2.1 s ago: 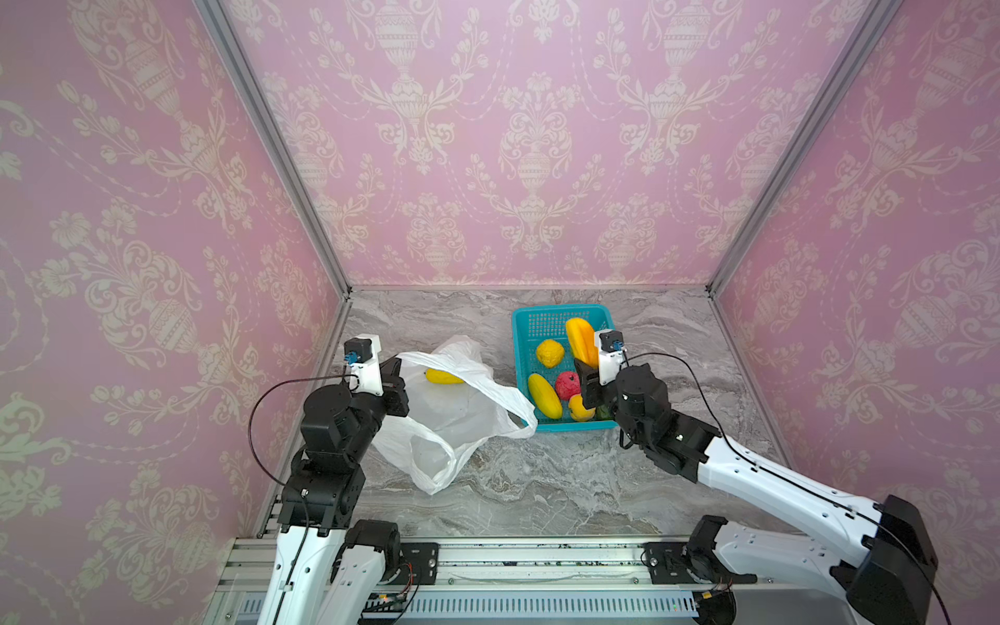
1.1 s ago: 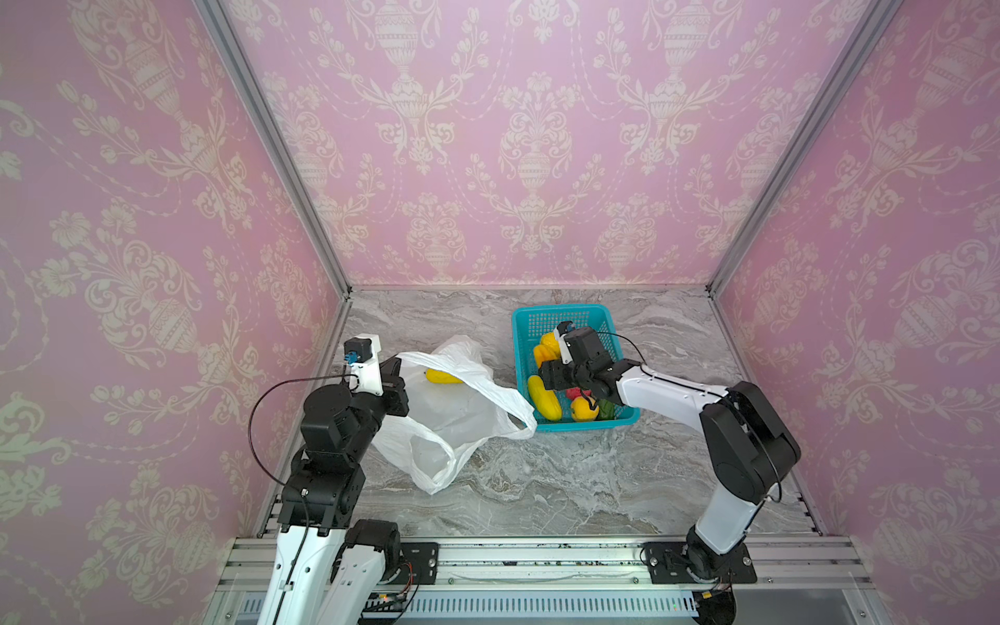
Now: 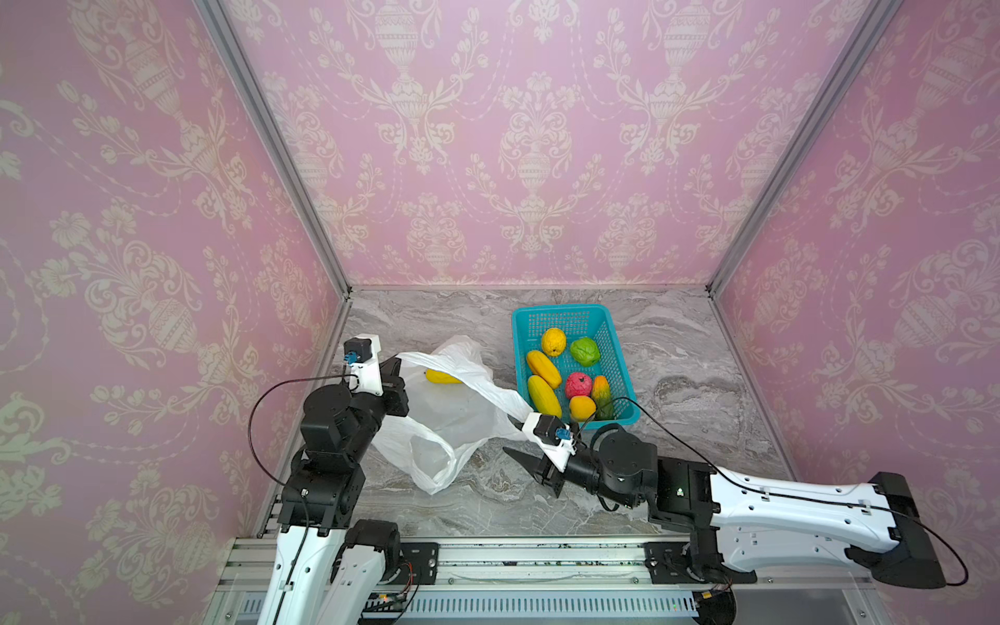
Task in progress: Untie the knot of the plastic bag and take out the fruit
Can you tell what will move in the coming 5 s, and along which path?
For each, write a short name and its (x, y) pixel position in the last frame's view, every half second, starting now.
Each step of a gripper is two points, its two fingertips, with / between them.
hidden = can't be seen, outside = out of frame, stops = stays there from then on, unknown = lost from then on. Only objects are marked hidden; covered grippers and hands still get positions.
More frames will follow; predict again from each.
long yellow fruit: (444, 375) (444, 375) (443, 374) (439, 371) (439, 381) (441, 394) (442, 405) hidden (428, 402) (440, 396) hidden
robot's left gripper: (399, 358)/(400, 358) (399, 358)/(400, 358) (399, 358)/(400, 358) (400, 358)/(401, 358) (417, 358)/(418, 358) (431, 365)/(432, 365) stops
robot's right gripper: (504, 448)/(514, 427) (447, 440)/(453, 430) (451, 428)/(461, 413) (459, 412)/(473, 394) (442, 438)/(456, 409) (419, 442)/(439, 403) (441, 436)/(458, 402) (448, 424)/(458, 407) (441, 428)/(462, 408) (440, 391)/(466, 392) (420, 393)/(447, 397)

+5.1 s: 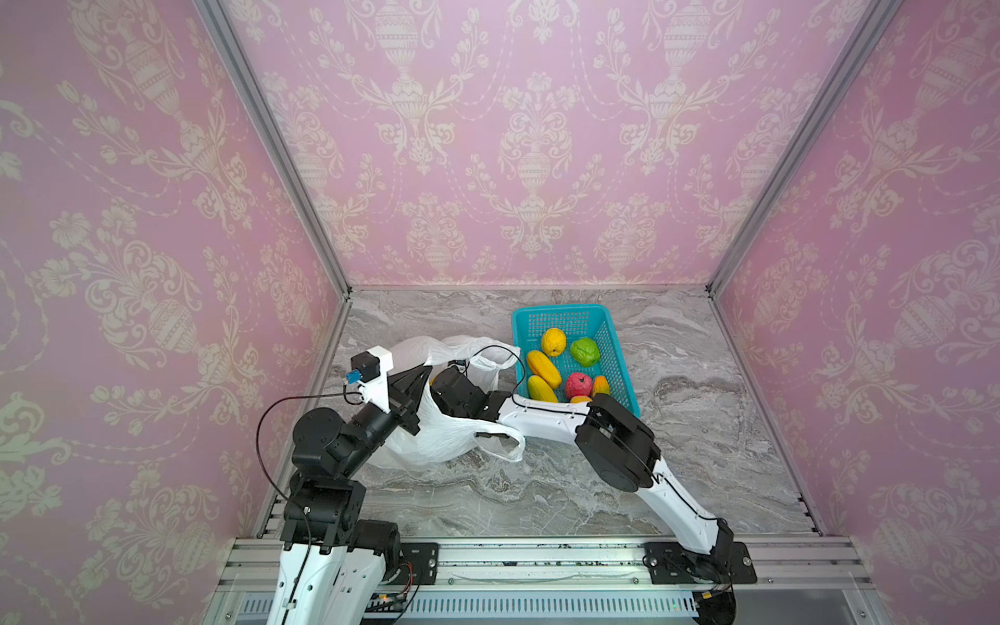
long yellow fruit: hidden hidden (437, 399) (445, 406) (448, 401) (449, 397) (444, 393) (444, 388) (453, 381) (489, 370) (547, 354)
robot's left gripper: (430, 365)/(431, 365) (430, 365)/(431, 365) (411, 361)/(412, 362) (403, 363)/(404, 363) (422, 340)/(423, 340) (436, 348)/(437, 349) (436, 350)/(437, 351) (433, 352)/(434, 352) (416, 353)/(417, 354) (404, 354)/(405, 354) (403, 355)/(404, 355)
robot's right gripper: (415, 397)/(443, 400) (414, 406)/(437, 407) (443, 404)/(459, 403) (475, 393)/(488, 391) (436, 418)/(456, 415) (435, 406)/(464, 407) (430, 402)/(461, 401) (441, 406)/(459, 402) (455, 395)/(467, 390) (497, 390)/(507, 384) (588, 356)/(598, 355)

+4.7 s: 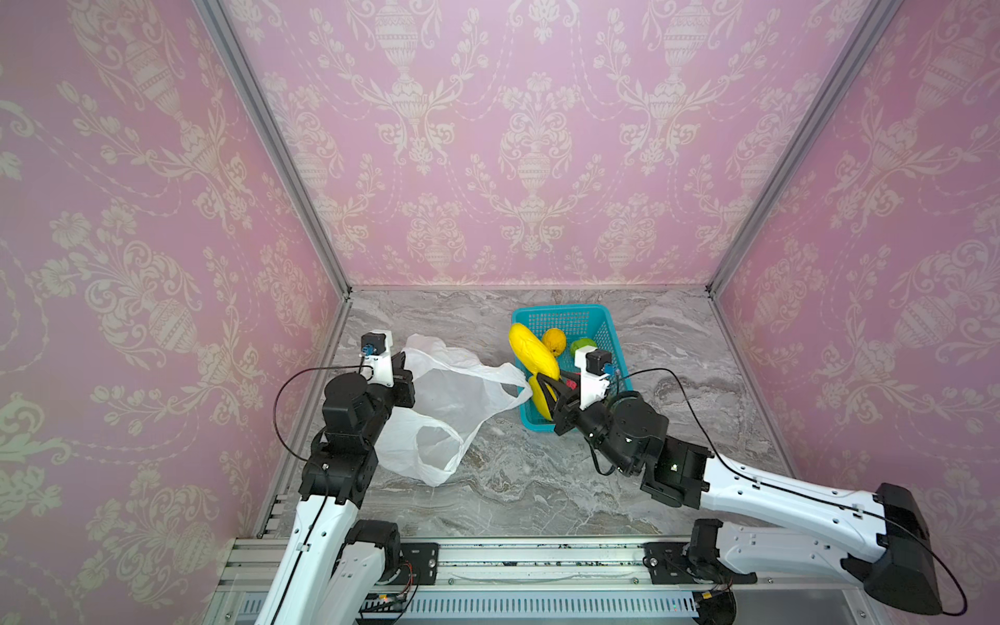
white plastic bag: (442, 408) (442, 408) (442, 407) (444, 378) (448, 336) (440, 325) stops
long yellow fruit: (534, 353) (556, 354) (566, 355) stops
robot's left gripper: (403, 354)/(404, 355) (403, 355)/(404, 355) (403, 355)/(404, 355) (402, 310)/(403, 310) (413, 272)/(414, 271) (401, 289)/(439, 283) (345, 325)/(390, 310) (346, 420)/(386, 400) (360, 392)/(399, 379) (375, 379)/(414, 373) (385, 374)/(423, 371)
robot's right gripper: (539, 375)/(550, 370) (588, 360)/(598, 361) (561, 367)/(575, 369) (567, 353)/(600, 357) (605, 340)/(639, 347) (622, 344)/(658, 354) (660, 360)/(702, 372) (667, 388)/(710, 401) (645, 374)/(684, 379) stops

